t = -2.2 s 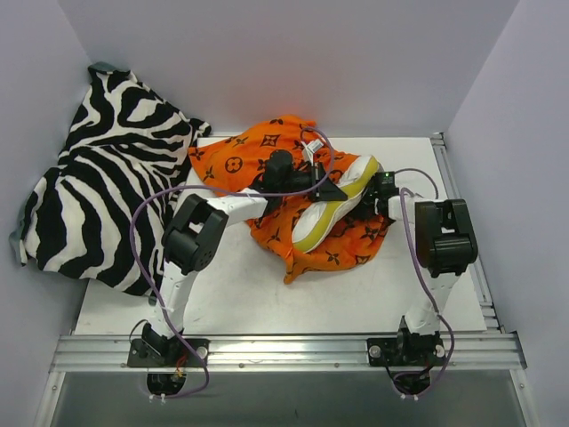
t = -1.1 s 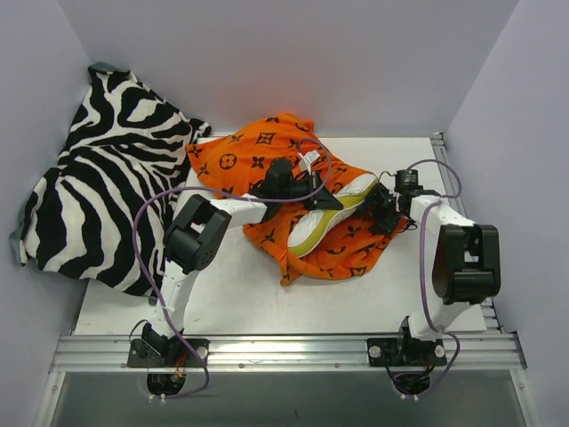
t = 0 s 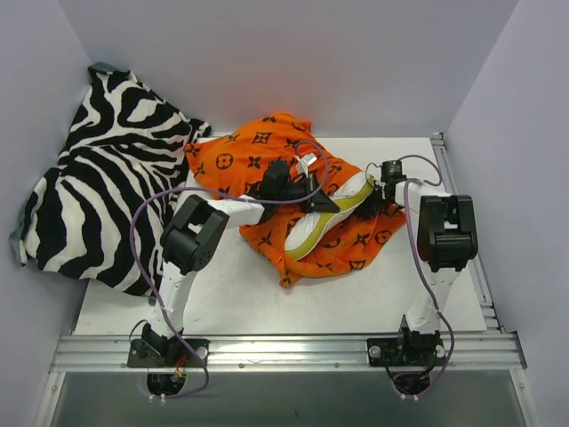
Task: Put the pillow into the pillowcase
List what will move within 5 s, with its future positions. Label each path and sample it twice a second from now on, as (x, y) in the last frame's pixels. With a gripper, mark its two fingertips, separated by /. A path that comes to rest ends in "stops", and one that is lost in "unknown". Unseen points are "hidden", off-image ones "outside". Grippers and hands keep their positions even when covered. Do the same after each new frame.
orange patterned pillowcase: (296, 194) (297, 195) (299, 200) (298, 202) (302, 209) (309, 212) (308, 210) (303, 202) (298, 193) (295, 187) (295, 185)
white pillow with yellow band: (296, 189) (296, 190) (297, 197) (296, 199) (302, 207) (304, 209) (305, 208) (300, 199) (296, 190) (293, 184) (293, 182)
robot's left gripper: (339, 209)/(339, 209) (332, 208)/(332, 208) (338, 233)/(339, 233) (326, 224)/(332, 231) (352, 201)/(357, 212) (368, 238)/(373, 241) (330, 181)/(345, 188) (289, 225)/(303, 238) (358, 206)/(363, 237) (342, 226)/(343, 228) (349, 217)/(349, 217)
robot's right gripper: (347, 212)/(347, 212) (382, 209)/(382, 209) (384, 194)/(384, 194) (382, 217)/(382, 217) (383, 224)/(383, 224) (391, 217)/(391, 217) (375, 194)/(375, 194) (351, 173)/(359, 177) (381, 204)/(386, 210) (369, 226)/(374, 233) (361, 221)/(370, 229)

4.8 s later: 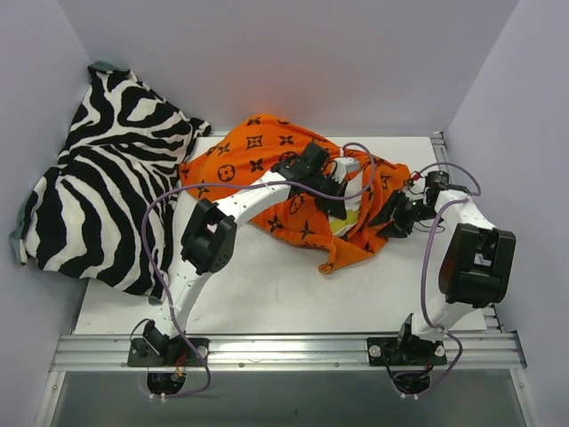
orange patterned pillowcase: (295, 185) (294, 185) (294, 184) (296, 184) (300, 185) (298, 188) (298, 190) (300, 188) (300, 197) (300, 197) (312, 192)
robot's left gripper: (347, 218)/(347, 218) (352, 213)/(352, 213) (352, 208)/(352, 208) (352, 205)/(352, 205) (352, 219)/(366, 228) (320, 180)/(336, 195) (329, 219)/(333, 222) (330, 192)/(330, 192) (308, 230)/(315, 243) (256, 202)/(267, 220) (255, 216)/(260, 237)
robot's right gripper: (368, 227)/(374, 234) (352, 222)/(357, 227) (354, 231)/(357, 234) (370, 214)/(370, 214) (374, 206)/(374, 206) (366, 215)/(366, 215) (362, 230)/(362, 230) (335, 209)/(336, 209) (367, 196)/(380, 205) (385, 222)/(403, 232) (414, 168)/(415, 168)

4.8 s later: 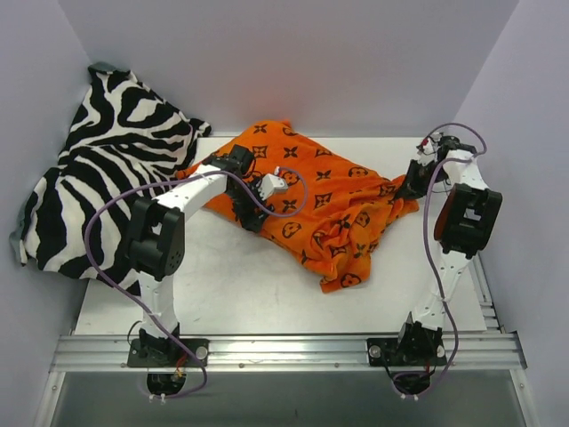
orange patterned pillowcase: (301, 197) (321, 187) (301, 191) (298, 193) (298, 193) (309, 203) (322, 211) (326, 213) stops
robot's left gripper: (252, 213)/(259, 232) (308, 230)/(301, 258) (354, 281)/(332, 301) (324, 298)/(300, 309) (314, 293)/(312, 294) (367, 317)/(367, 317) (375, 283)/(355, 312) (312, 187)/(323, 205) (375, 205)/(390, 218) (376, 208)/(381, 212) (396, 208)/(401, 213)
robot's right gripper: (396, 198)/(396, 198) (410, 178)/(410, 178) (377, 209)/(377, 209) (387, 209)/(388, 209) (386, 215)/(386, 215) (407, 191)/(407, 191) (400, 168)/(416, 170) (386, 207)/(386, 207) (396, 206)/(397, 207) (387, 233)/(388, 233) (378, 226)/(380, 227)

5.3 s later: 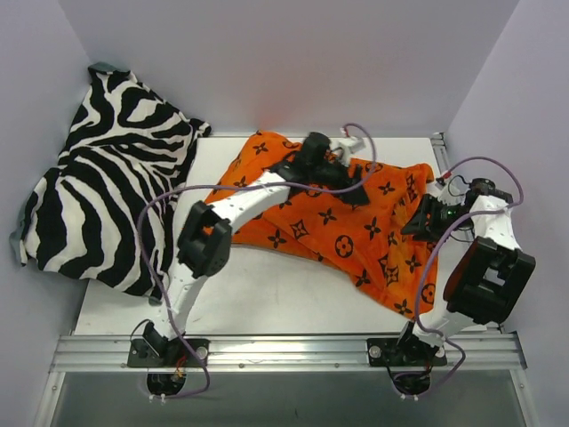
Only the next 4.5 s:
orange patterned pillowcase: (326, 213) (323, 205) (317, 186) (316, 186) (315, 185) (323, 176) (324, 191) (316, 229) (315, 221) (315, 221)
robot's left gripper: (359, 191)/(370, 200) (209, 197)/(230, 204) (198, 221)/(217, 236) (192, 228)/(210, 242) (203, 230)/(203, 230) (186, 179)/(186, 179) (143, 128)/(143, 128) (185, 136)/(188, 137) (166, 103)/(195, 110) (211, 190)/(236, 196)
robot's right gripper: (401, 232)/(410, 237) (372, 205)/(380, 210) (411, 218)/(435, 215) (404, 256)/(422, 244) (416, 244)/(416, 244) (453, 191)/(454, 191) (534, 147)/(535, 147) (447, 155)/(452, 155) (430, 142)/(463, 135) (387, 212)/(414, 214)

